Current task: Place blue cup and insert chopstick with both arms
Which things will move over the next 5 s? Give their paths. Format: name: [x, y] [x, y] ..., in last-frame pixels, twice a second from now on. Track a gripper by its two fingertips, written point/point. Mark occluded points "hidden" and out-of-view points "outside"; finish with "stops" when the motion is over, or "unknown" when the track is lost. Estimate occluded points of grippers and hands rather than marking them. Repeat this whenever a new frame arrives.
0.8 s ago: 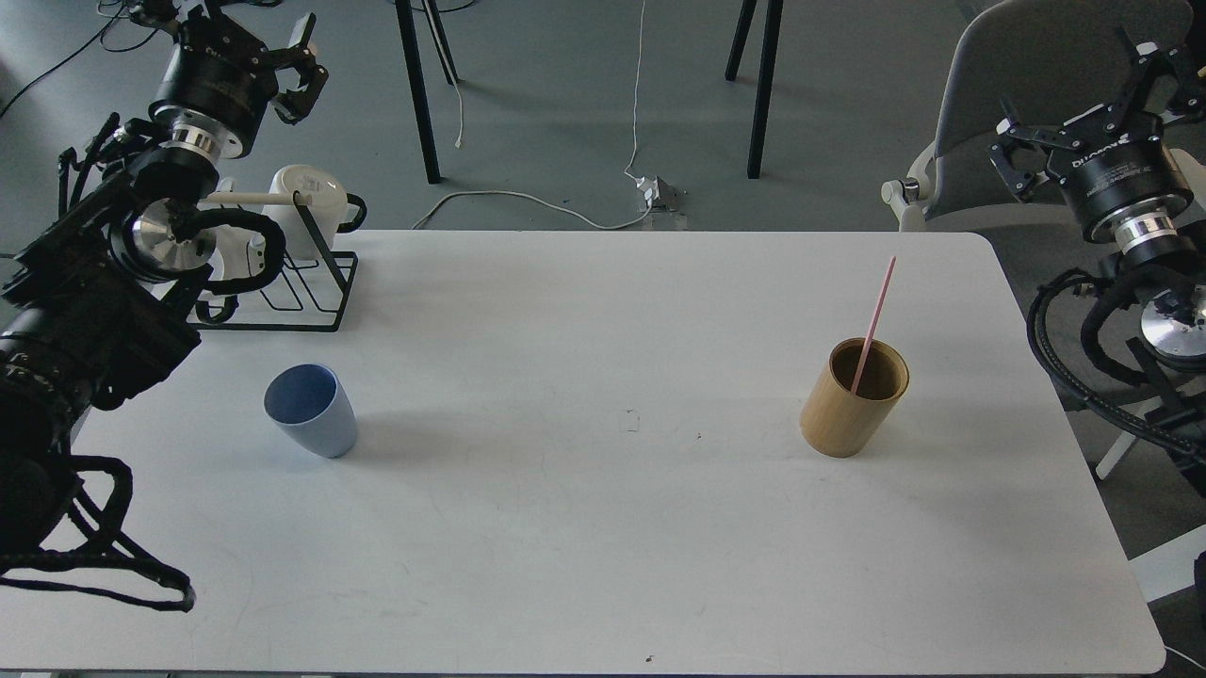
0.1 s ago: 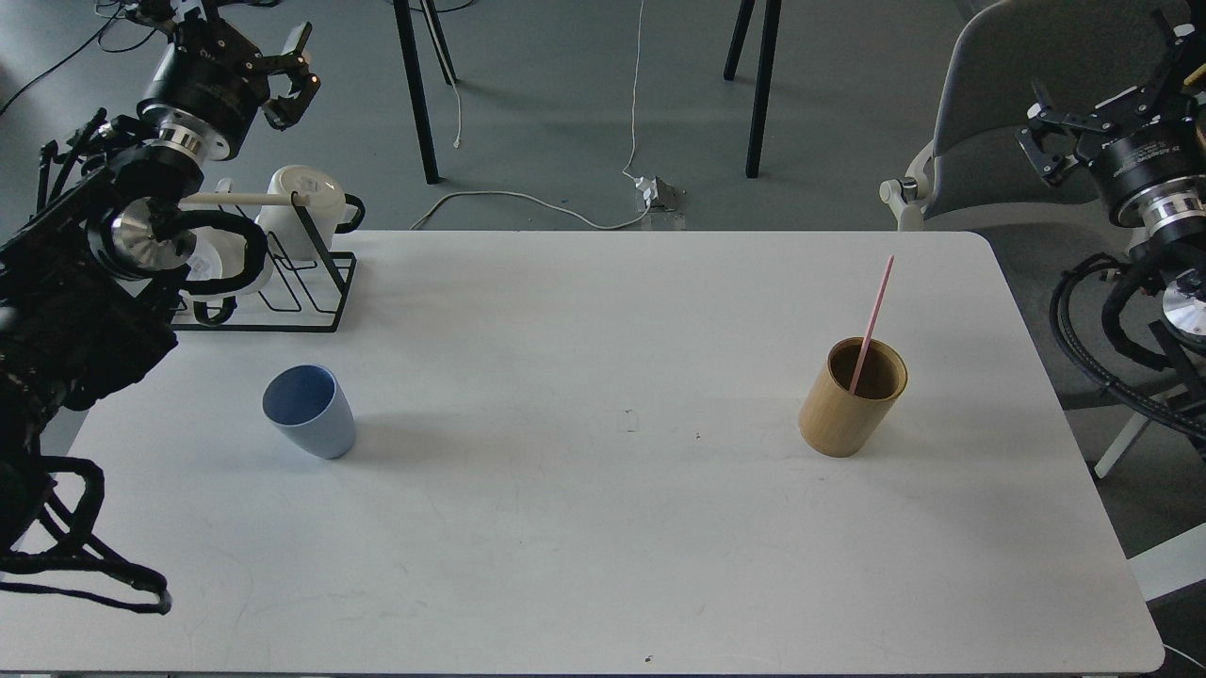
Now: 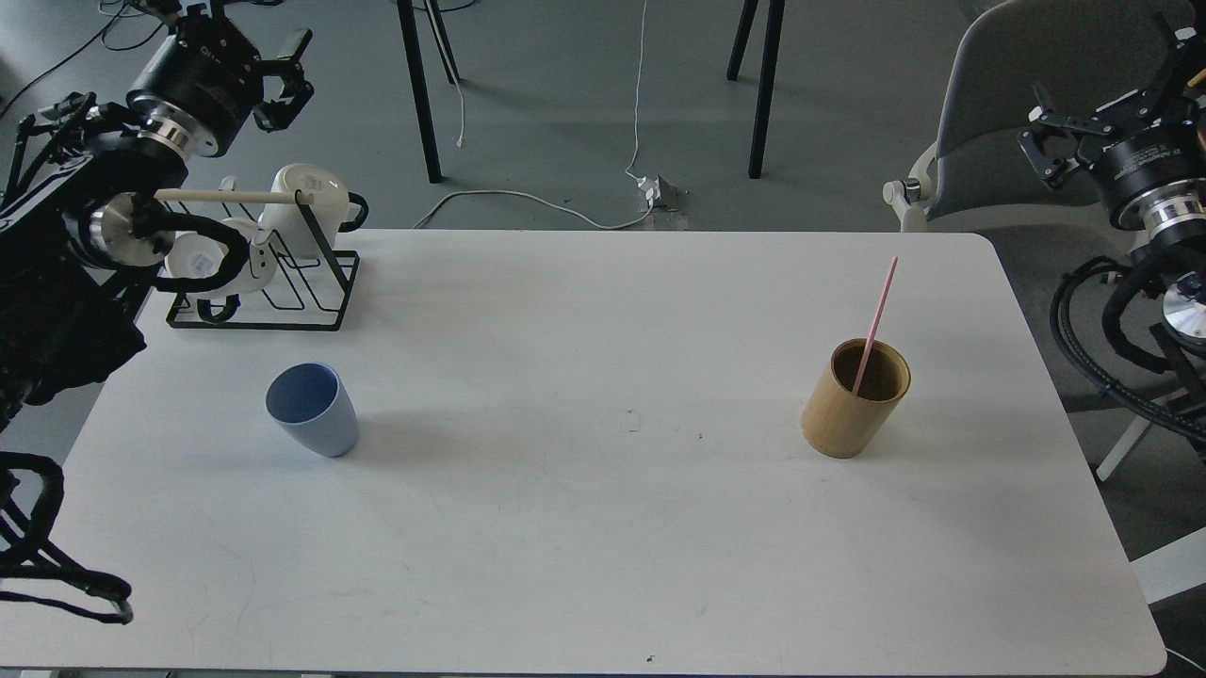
blue cup: [311, 411] [311, 411] [311, 411] [313, 412] [351, 386] [521, 319] [658, 411] [638, 439] [631, 448] stops
robot's left gripper: outside/[318, 54] [409, 177]/[370, 207] [306, 361]/[256, 331] [302, 384]/[264, 363] [300, 392]/[297, 390] [520, 241]/[520, 240] [646, 380]/[644, 377] [624, 420]/[619, 412] [678, 338]/[629, 295] outside/[520, 72] outside/[307, 38]
robot's right gripper: [1152, 20]/[1043, 80] [1148, 8]/[1036, 70] outside/[1063, 56] [1200, 2]/[1081, 65] outside/[1112, 59] outside/[1182, 41] outside outside outside outside/[1157, 87] [978, 65]/[980, 136]

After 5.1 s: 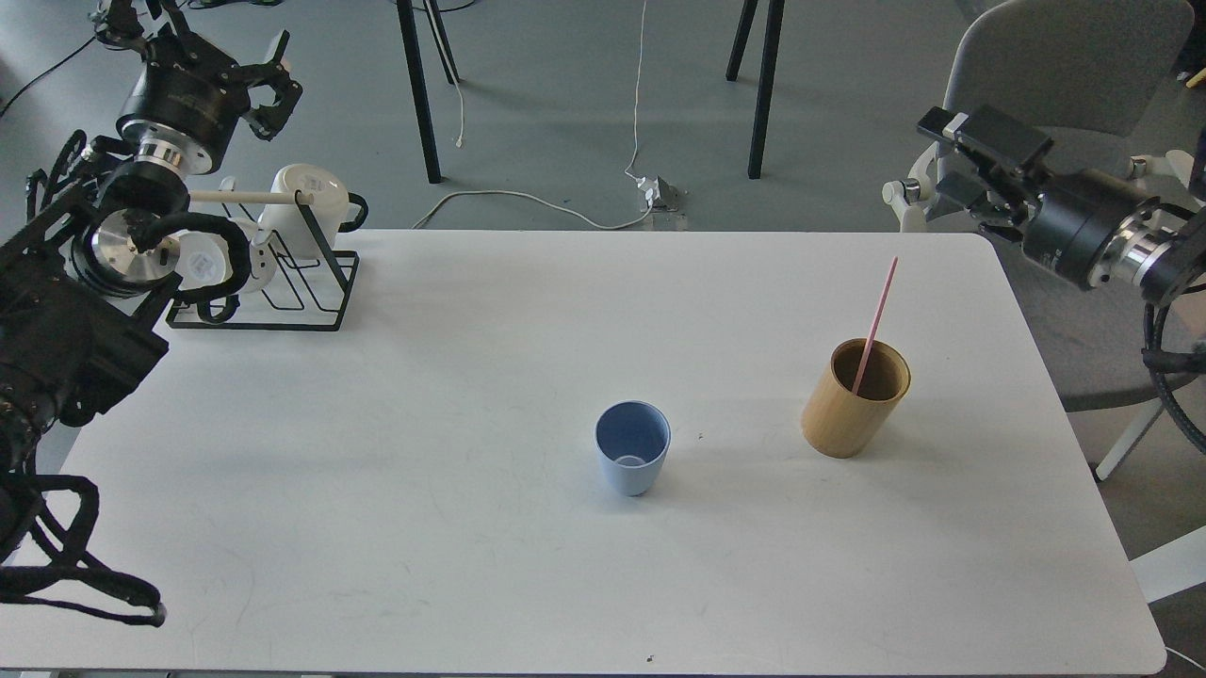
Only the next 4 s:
pink chopstick: [867, 345] [867, 345] [867, 345] [870, 334] [901, 188] [663, 292] [622, 350] [623, 379] [616, 390]
robot's left gripper: outside/[295, 54] [178, 15]/[269, 78] [179, 14]/[270, 76] [174, 13]/[266, 75] [149, 0]/[245, 65] outside/[244, 64] [139, 0]/[236, 65] outside/[234, 60] outside/[220, 55]
robot's right gripper: [930, 113]/[944, 172] [868, 286]/[908, 287] [864, 296]/[880, 296] [871, 287]/[871, 287] [901, 116]/[903, 116] [646, 232]/[647, 232] [607, 286]/[609, 285] [607, 309]/[629, 302] [698, 57]/[742, 91]

